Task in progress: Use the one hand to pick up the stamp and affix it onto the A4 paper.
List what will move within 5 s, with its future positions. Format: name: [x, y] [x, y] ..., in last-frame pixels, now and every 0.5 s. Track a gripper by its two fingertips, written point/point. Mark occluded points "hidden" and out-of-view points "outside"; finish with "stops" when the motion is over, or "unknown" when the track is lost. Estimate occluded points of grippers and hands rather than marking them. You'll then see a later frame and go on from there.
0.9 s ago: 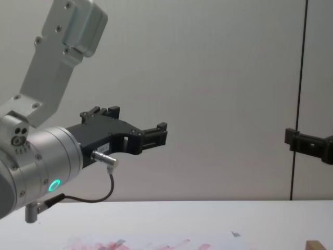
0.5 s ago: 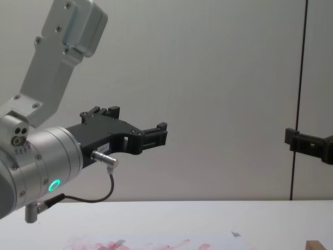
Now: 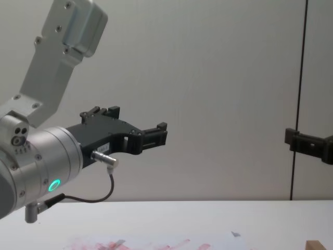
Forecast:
wooden stamp: [315, 247] [315, 247] [315, 247] [315, 247] [315, 247] [315, 247] [315, 247] [315, 247] [301, 232] [283, 212] [258, 192]
robot's right gripper: [289, 129]/outside [299, 136]/outside outside outside [326, 245]/outside [308, 247]/outside [296, 240]/outside [302, 235]/[320, 230] [306, 233]/[315, 231] [294, 208]/[303, 206] [249, 165]/[258, 163]

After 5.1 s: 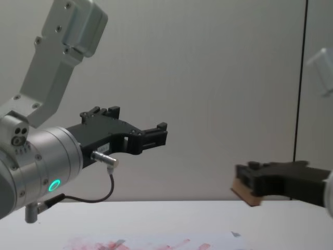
wooden stamp: [247, 188] [199, 218] hidden hidden hidden [255, 206] [283, 219] [301, 236] [306, 243] [307, 245] hidden
robot's right gripper: [238, 163]/[246, 161] [187, 197]/[195, 193] [164, 242]/[171, 237] outside/[169, 245] [171, 205]/[178, 201] [232, 181]/[240, 178] [276, 196]/[284, 192] [292, 214]/[300, 210] [298, 225]/[306, 221] [299, 228]/[307, 223] [288, 233]/[314, 219]

